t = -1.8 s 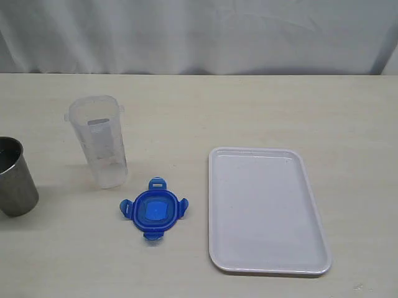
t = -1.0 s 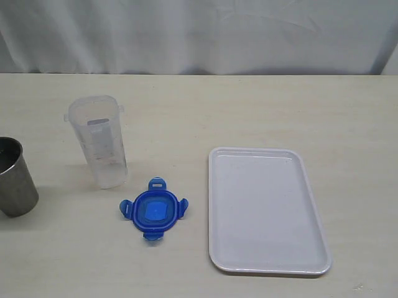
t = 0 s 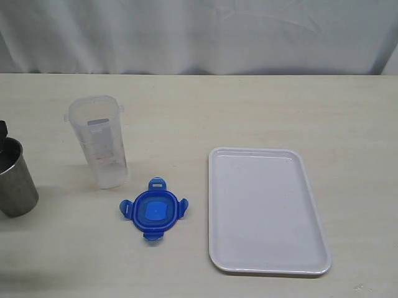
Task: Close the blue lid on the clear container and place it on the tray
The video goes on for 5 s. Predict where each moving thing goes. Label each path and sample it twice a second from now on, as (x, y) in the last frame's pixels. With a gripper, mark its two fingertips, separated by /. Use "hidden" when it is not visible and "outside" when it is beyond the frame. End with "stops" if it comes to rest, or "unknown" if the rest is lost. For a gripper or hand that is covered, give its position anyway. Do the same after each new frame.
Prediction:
robot's left gripper: outside/(0, 126) outside/(10, 145) outside/(24, 164) outside/(23, 155) outside/(17, 155) outside/(18, 163) outside/(20, 173) outside/(34, 183) outside/(33, 178) outside/(39, 176) outside/(45, 174)

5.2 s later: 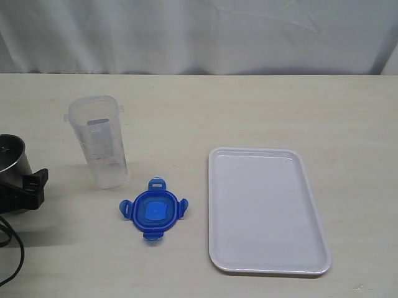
steel cup: (11, 174) (11, 174) (17, 173) (25, 168) (26, 138) (34, 100) (48, 92) (50, 84) (50, 79) (48, 76) (49, 74)
robot's left gripper: outside/(45, 174) outside/(46, 175) outside/(45, 176) (9, 174)/(52, 178) (9, 135)/(53, 141) (16, 94)/(59, 104) (34, 85)/(73, 106) (37, 67)/(74, 99) (39, 61)/(74, 97) (33, 57)/(68, 94) (34, 55)/(67, 95)

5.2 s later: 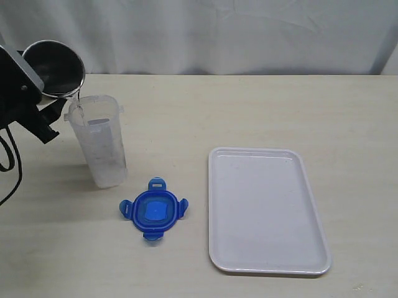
steel cup: (49, 74) (50, 72) (50, 71) (46, 70) (28, 68) (23, 80) (30, 94) stops
robot's left gripper: (34, 54)/(67, 94) (35, 50)/(66, 92) (35, 49)/(66, 91) (33, 50)/(68, 89) (5, 57)/(52, 70) outside/(39, 86) (17, 89)/(53, 90) (20, 92)/(55, 95) (19, 92)/(55, 94) (18, 91)/(56, 92) (12, 94)/(57, 96)

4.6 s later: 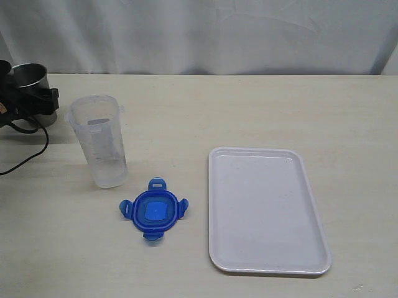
robot's left gripper: (16, 91)/(58, 92) (9, 91)/(55, 93) (7, 112)/(54, 114) outside/(16, 94) outside/(40, 125) (44, 178)/(107, 182) (73, 206)/(130, 212) (87, 210)/(143, 205) (95, 220)/(123, 220) (102, 209)/(129, 208) (105, 214)/(131, 214)

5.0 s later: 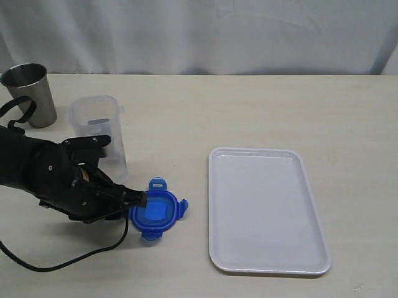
blue lid: (155, 210) (169, 211) (171, 212) (173, 212) (174, 212) (174, 212) (176, 213) (178, 219) (170, 227) (142, 216) (128, 159)
robot's left gripper: (105, 214)/(131, 214) (131, 211)/(153, 212) (136, 211)/(148, 212) (139, 216)/(141, 216) (129, 207)/(141, 210) (129, 209)/(149, 213) (136, 210)/(157, 213) (153, 209)/(161, 211) (152, 214)/(157, 215) (138, 202)/(142, 203) (113, 144)/(117, 147)

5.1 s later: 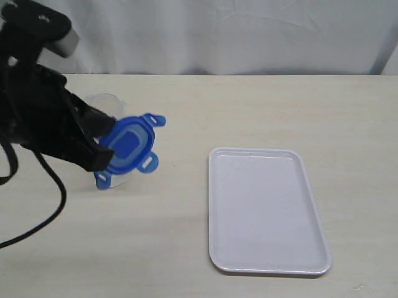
blue lid: (126, 145) (101, 71) (90, 60) (82, 65) (80, 70) (86, 74) (88, 69) (93, 73) (92, 74) hidden hidden
robot's left gripper: (105, 121)/(109, 124) (91, 30)/(94, 37) (63, 16)/(66, 21) (71, 36)/(73, 42) (80, 53)/(82, 58) (90, 59)/(92, 65) (83, 53)/(85, 59) (95, 64)/(96, 70) (88, 64)/(89, 69) (95, 70)/(96, 76) (94, 73)/(95, 78)

